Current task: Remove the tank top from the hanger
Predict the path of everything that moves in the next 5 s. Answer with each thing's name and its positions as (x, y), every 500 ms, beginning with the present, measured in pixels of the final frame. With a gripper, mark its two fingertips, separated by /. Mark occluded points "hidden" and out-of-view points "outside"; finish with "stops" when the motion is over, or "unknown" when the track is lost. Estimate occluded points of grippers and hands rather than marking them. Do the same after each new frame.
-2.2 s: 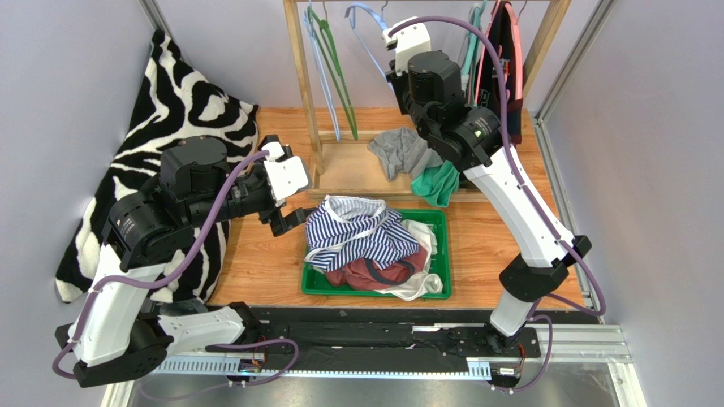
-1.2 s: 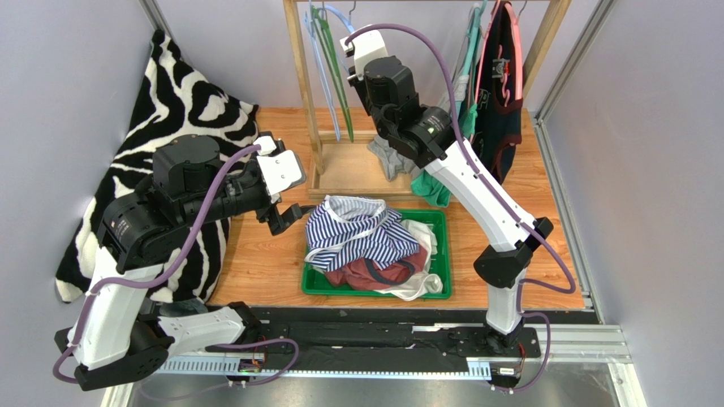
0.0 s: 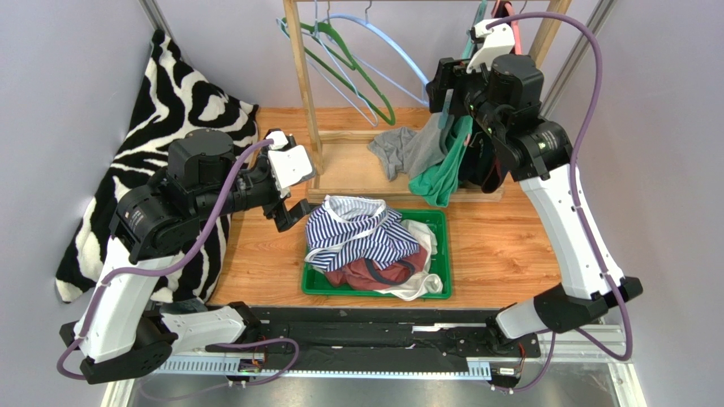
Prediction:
thick light blue hanger: (376, 57) (378, 61) (360, 65) (355, 63) (354, 62) (350, 59) (349, 60) (353, 62) (359, 63) stops
dark green hanger: (345, 66) (343, 67) (334, 68) (328, 67) stops
thin pale blue hanger: (331, 67) (328, 68) (324, 70) (311, 69) (298, 68) (295, 68) (299, 68) (305, 68) (310, 68) stops
robot's left gripper: (305, 162)/(321, 205) (306, 163)/(322, 206) (305, 165)/(321, 207) (305, 165)/(321, 208) (302, 165)/(319, 209) (303, 166)/(319, 210) (300, 167)/(316, 210) (296, 169)/(313, 213) stops
robot's right gripper: (430, 86)/(461, 82) (436, 69)/(473, 64) (427, 81)/(460, 86) (443, 89)/(477, 96) (442, 100)/(477, 108) (430, 86)/(471, 93) (430, 99)/(470, 106) (457, 96)/(498, 106) (443, 72)/(488, 78) (426, 82)/(466, 85) (451, 82)/(462, 83)

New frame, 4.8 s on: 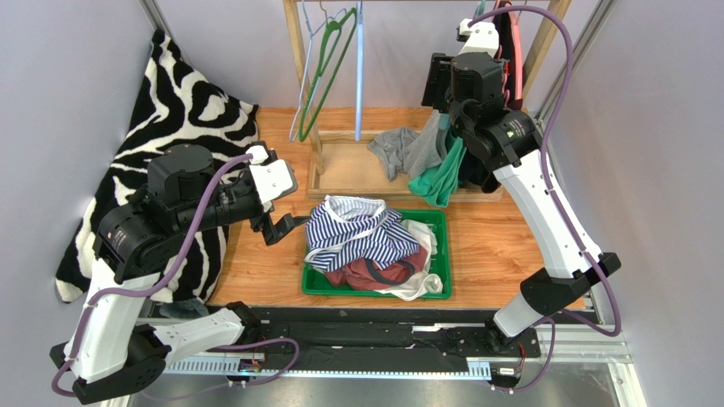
grey tank top: (428, 130) (432, 129) (442, 126) (428, 115) (427, 117) (422, 125) (450, 110) (431, 138) (386, 189) (376, 239) (374, 253)
teal hanger: (462, 66) (475, 63) (499, 58) (457, 55) (447, 62) (445, 85) (527, 41) (497, 58) (399, 121) (374, 192) (360, 216)
thick light blue hanger: (359, 66) (370, 63) (370, 63) (373, 62) (375, 62) (369, 62) stops
green tank top: (453, 145) (454, 146) (468, 151) (461, 144) (460, 141) stops
thin pink hanger: (484, 66) (487, 66) (510, 70) (502, 72) stops
robot's left gripper: (294, 173)/(311, 217) (294, 173)/(311, 217) (297, 173)/(313, 217) (297, 173)/(313, 216) (298, 173)/(314, 216) (297, 172)/(314, 216) (296, 172)/(313, 215) (296, 172)/(313, 215) (281, 163)/(302, 206) (259, 175)/(277, 231) (311, 205)/(309, 251)
robot's right gripper: (434, 84)/(460, 86) (470, 87)/(474, 88) (494, 88)/(498, 88) (461, 75)/(464, 75) (458, 96)/(461, 95) (451, 124)/(454, 123) (548, 108)/(552, 105) (520, 121)/(523, 117) (454, 185)/(455, 181) (427, 220)/(427, 217) (412, 235)/(413, 232)

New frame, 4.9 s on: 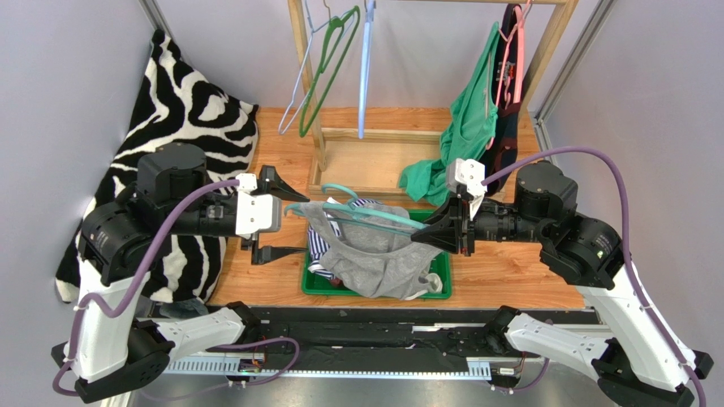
grey tank top: (374, 253) (373, 253) (375, 254) (372, 255) (365, 249) (358, 254) (364, 224) (368, 216) (368, 217) (380, 213) (382, 212)
teal hanger: (360, 216) (364, 220) (358, 223) (343, 224) (337, 211) (328, 221) (335, 168) (341, 153) (342, 153) (343, 158) (339, 166)
robot's left gripper: (310, 202)/(308, 250) (314, 194)/(315, 236) (325, 212)/(324, 228) (322, 220)/(322, 225) (312, 205)/(312, 210) (311, 205)/(312, 210) (310, 163)/(312, 168) (322, 141)/(324, 145) (321, 142)/(323, 146) (316, 146)/(318, 150) (306, 159)/(307, 164)
robot's right gripper: (412, 235)/(412, 232) (414, 241)/(414, 238) (409, 242)/(409, 238) (404, 235)/(406, 220) (447, 211)/(468, 186) (419, 225)/(437, 211) (487, 194)/(513, 188) (424, 189)/(446, 180) (412, 177)/(417, 174) (446, 177)/(446, 177) (476, 162)/(476, 162)

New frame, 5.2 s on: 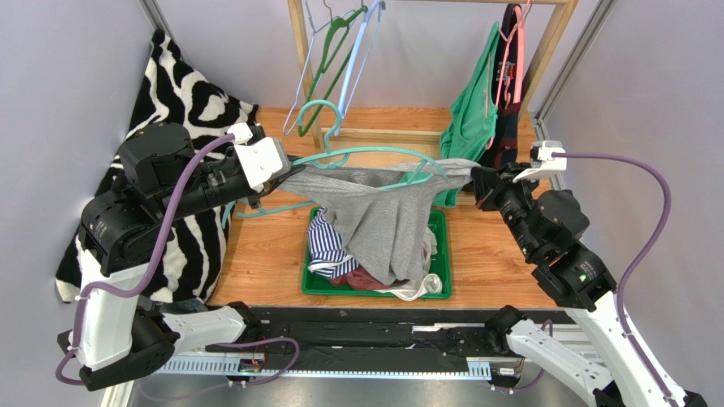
grey tank top: (381, 213) (364, 233) (365, 245) (369, 251) (369, 251) (376, 239) (390, 218) (394, 211) (392, 204) (373, 183) (370, 176)
teal hanger: (337, 168) (362, 166) (384, 184) (382, 198) (384, 199) (400, 183) (428, 151) (436, 149) (443, 153) (455, 170) (504, 189)
robot's left gripper: (303, 161)/(305, 165) (338, 152)/(339, 157) (354, 164)/(354, 169) (353, 176)/(353, 180) (352, 173)/(352, 177) (355, 166)/(355, 172) (341, 114)/(355, 168) (375, 163)/(387, 206) (392, 174)/(392, 174) (347, 110)/(347, 110) (344, 106)/(344, 106)
robot's right gripper: (472, 168)/(472, 168) (452, 214)/(472, 193) (456, 214)/(474, 180) (436, 217)/(448, 183) (434, 215)/(435, 214) (440, 215)/(440, 214) (485, 187)/(486, 185) (496, 184)/(498, 183) (501, 190)/(502, 188) (518, 218)/(520, 216) (566, 248)/(568, 247)

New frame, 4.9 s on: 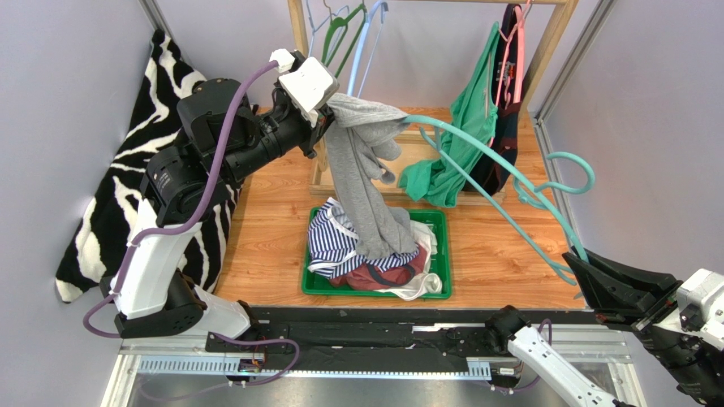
grey tank top: (370, 174) (374, 192) (372, 211) (373, 229) (379, 245) (380, 253) stops
teal hanger: (503, 190) (513, 183) (531, 165) (498, 108) (458, 101) (445, 87) (429, 67) (424, 55) (421, 40) (414, 43) (393, 45)
robot's left gripper: (344, 106)/(344, 106) (362, 133)/(362, 133) (374, 147)/(374, 147) (378, 189)/(380, 196) (371, 210)/(375, 227) (364, 226)/(369, 251) (359, 228)/(367, 259) (350, 187)/(360, 228) (329, 186)/(339, 229) (311, 177)/(325, 221) (311, 175)/(326, 218)
robot's right gripper: (566, 249)/(568, 247) (559, 257)/(560, 255) (606, 232)/(608, 230) (525, 155)/(527, 154) (484, 136)/(486, 135) (471, 122)/(473, 121) (452, 99)/(453, 98) (448, 86)/(450, 86) (445, 72)/(447, 72) (433, 68)/(435, 67) (407, 74)/(409, 73)

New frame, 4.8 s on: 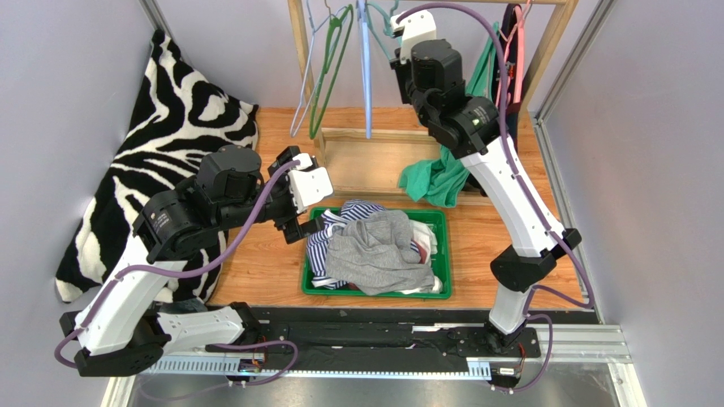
teal hanger: (391, 43) (395, 50) (388, 56) stops
green tank top: (459, 138) (459, 138) (459, 138) (459, 138) (459, 138) (459, 138) (451, 136) (430, 116) (432, 117) (439, 121) (445, 122)
thin pink hanger: (498, 75) (498, 75) (498, 75) (498, 75) (498, 75) (498, 75) (479, 70) (454, 50) (461, 57) (469, 64) (475, 66)
dark navy tank top: (500, 113) (500, 113) (500, 113) (500, 113) (502, 112) (503, 111) (500, 111) (488, 106) (487, 101) stops
robot's right gripper: (412, 72)/(414, 71) (403, 83)/(429, 76) (490, 61)/(523, 62) (468, 97)/(492, 100) (482, 98)/(506, 102) (488, 99)/(512, 103) (477, 113)/(477, 113) (448, 82)/(449, 82) (461, 88)/(462, 88) (472, 104)/(473, 104) (495, 92)/(495, 92)

